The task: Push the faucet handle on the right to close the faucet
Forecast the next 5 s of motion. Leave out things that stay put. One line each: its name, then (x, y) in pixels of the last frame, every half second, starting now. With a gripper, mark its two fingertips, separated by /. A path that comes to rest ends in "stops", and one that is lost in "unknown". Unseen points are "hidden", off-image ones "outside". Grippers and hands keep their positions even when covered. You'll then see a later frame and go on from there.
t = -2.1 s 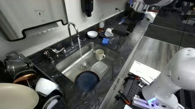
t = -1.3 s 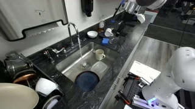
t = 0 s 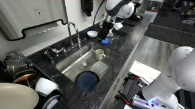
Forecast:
gripper: (103, 39)/(99, 42) (99, 36)/(95, 39) (92, 38)/(89, 39) (86, 39)/(86, 39) (83, 39)/(83, 39) (84, 39)/(84, 39) (85, 39)/(85, 39) (84, 37)/(84, 37) stops

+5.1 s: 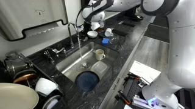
gripper: (83, 37)/(83, 37) (86, 37)/(86, 37) (87, 38)/(87, 38) (85, 37)/(85, 37) (85, 35)/(85, 35) (85, 34)/(85, 34) (86, 33)/(86, 33) (92, 32)/(92, 32) (93, 35)/(93, 35) (91, 39)/(91, 39) (88, 40)/(88, 40)

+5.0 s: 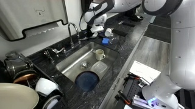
gripper: (88, 40)/(88, 40) (85, 38)/(84, 38) (83, 36)/(83, 36) (86, 35)/(86, 35) (87, 32)/(87, 32) (90, 32)/(90, 32) (94, 33)/(94, 34) (92, 37)/(92, 37) (90, 39)/(89, 39) (87, 38)/(87, 38) (86, 38)/(85, 38)

